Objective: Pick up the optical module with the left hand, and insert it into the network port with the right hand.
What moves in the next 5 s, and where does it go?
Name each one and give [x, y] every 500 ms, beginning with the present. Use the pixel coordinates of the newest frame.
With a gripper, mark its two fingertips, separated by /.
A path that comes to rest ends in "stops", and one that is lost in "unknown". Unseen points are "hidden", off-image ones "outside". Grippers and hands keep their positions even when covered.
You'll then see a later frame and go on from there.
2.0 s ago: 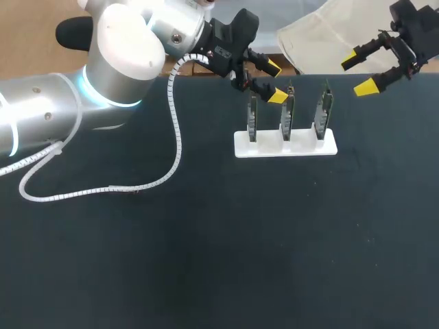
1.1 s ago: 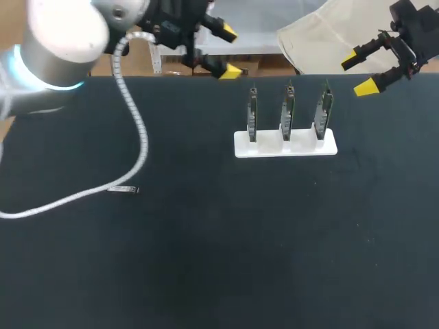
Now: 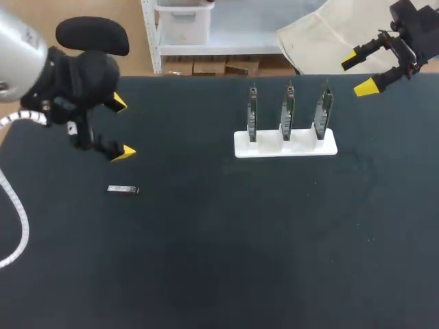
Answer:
robot's left gripper: [122, 109]/[129, 151] [119, 112]/[127, 156] [110, 149]/[105, 192] [106, 171]/[99, 212] [110, 174]/[104, 211] [115, 175]/[109, 210] [117, 176]/[112, 210] [116, 178]/[113, 211] [116, 179]/[114, 212] [116, 179]/[113, 211] [117, 182]/[115, 214]

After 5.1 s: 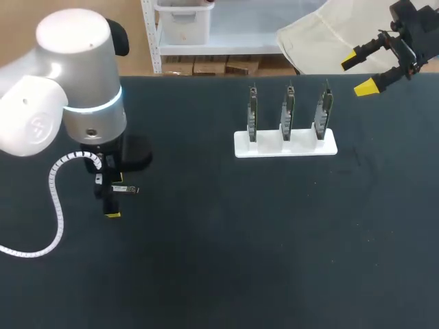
small silver optical module: [123, 189] [123, 189] [124, 192] [130, 186] [145, 169] [144, 153] [152, 128] [197, 74] [228, 45] [250, 36] [273, 28]
robot's left gripper: [117, 182]/[114, 214] [116, 183]/[114, 215] [116, 187]/[115, 207] [113, 196]/[113, 200] [135, 174]/[135, 178] [141, 142]/[141, 147] [137, 145]/[138, 150] [186, 77]/[186, 82] [233, 45]/[234, 50] [233, 48]/[234, 53] [268, 33]/[269, 38]

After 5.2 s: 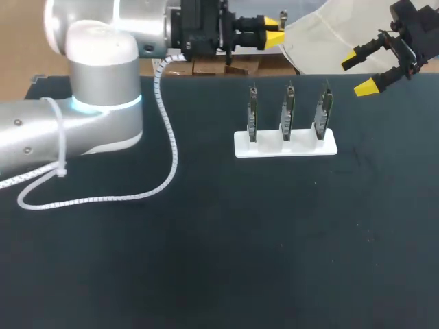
small silver optical module: [283, 25] [301, 33] [317, 41] [332, 49] [340, 53] [343, 56] [340, 61] [338, 65] stops
robot's left gripper: [282, 30]/[283, 35] [311, 40]/[311, 45] [326, 48]/[327, 52] [331, 57]/[331, 61] [339, 62]/[340, 65] [343, 63]/[344, 66] [338, 70]/[339, 74] [337, 73]/[338, 76] stops

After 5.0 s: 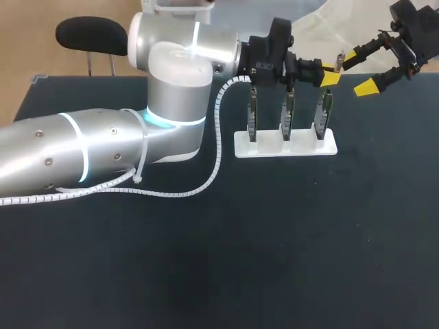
robot's left gripper: [336, 74]/[337, 77] [336, 74]/[337, 77] [336, 74]/[337, 77] [336, 74]/[337, 77] [336, 74]/[337, 77] [336, 74]/[337, 77] [337, 74]/[338, 78] [335, 70]/[338, 80] [334, 64]/[340, 88] [330, 62]/[336, 87] [318, 69]/[325, 93]
robot's right gripper: [355, 91]/[342, 68] [357, 79]/[347, 55] [351, 72]/[340, 46] [346, 73]/[336, 47] [343, 73]/[334, 47] [343, 72]/[335, 46] [340, 61]/[338, 55] stops

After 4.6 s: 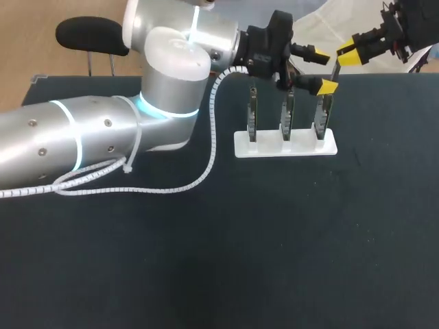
small silver optical module: [337, 69] [337, 69] [337, 69] [337, 69] [337, 71] [336, 75] [333, 77] stops
robot's left gripper: [327, 62]/[334, 87] [317, 70]/[324, 94] stops
robot's right gripper: [339, 60]/[337, 55] [339, 59]/[337, 55] [339, 60]/[338, 55] [339, 60]/[338, 56] [340, 62]/[338, 58] [338, 66]/[337, 62] [336, 68]/[334, 64] stops

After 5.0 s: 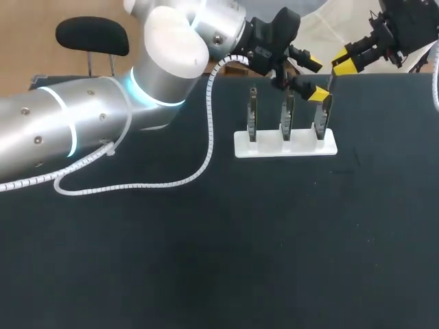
small silver optical module: [332, 79] [332, 79] [332, 79] [331, 80] [331, 80] [331, 81] [330, 83] [329, 86] [328, 89] stops
robot's right gripper: [334, 70]/[332, 66] [334, 71]/[332, 67] [334, 69]/[332, 65] [333, 71]/[331, 66] [333, 71]/[331, 67] [332, 73]/[330, 68] [331, 75]/[330, 71] [331, 78]/[329, 74] [330, 81]/[328, 77] [332, 86]/[326, 74] [337, 83]/[329, 67]

